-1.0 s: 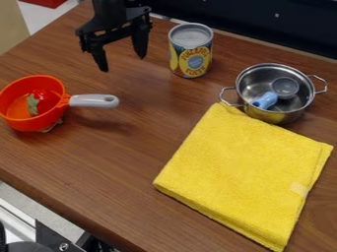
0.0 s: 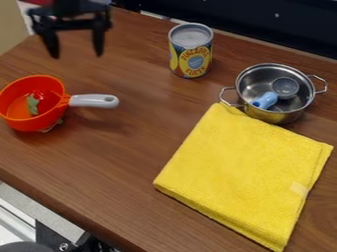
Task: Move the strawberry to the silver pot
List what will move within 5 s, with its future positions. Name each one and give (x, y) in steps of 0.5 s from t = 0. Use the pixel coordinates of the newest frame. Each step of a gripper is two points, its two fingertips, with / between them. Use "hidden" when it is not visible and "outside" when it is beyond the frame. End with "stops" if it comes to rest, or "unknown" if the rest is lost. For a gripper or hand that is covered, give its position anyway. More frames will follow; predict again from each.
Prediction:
red toy strawberry: (42, 103) (42, 103) (42, 103) (41, 103) (40, 103) (39, 103) (36, 104) (35, 100) (35, 95) (36, 56) (104, 53)
black robot gripper: (55, 58)/(99, 56) (28, 76)/(70, 75) (1, 94)/(41, 94) (3, 95)/(44, 96) (6, 96)/(47, 98) (10, 102)/(51, 103) (14, 107)/(54, 109) (17, 103)/(55, 104) (16, 96)/(54, 97) (17, 60)/(55, 55) (84, 59)/(122, 50)

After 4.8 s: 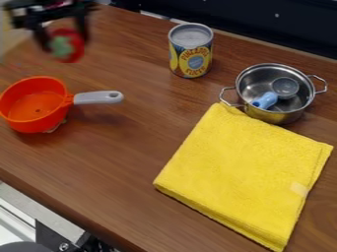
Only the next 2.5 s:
red toy strawberry: (66, 46) (161, 64) (255, 83) (292, 92) (290, 97) (289, 100)
black robot gripper: (46, 52)/(85, 44) (141, 70)/(176, 61) (235, 89)/(267, 77) (261, 91)/(293, 78) (242, 82)/(277, 67) (226, 74)/(264, 59)

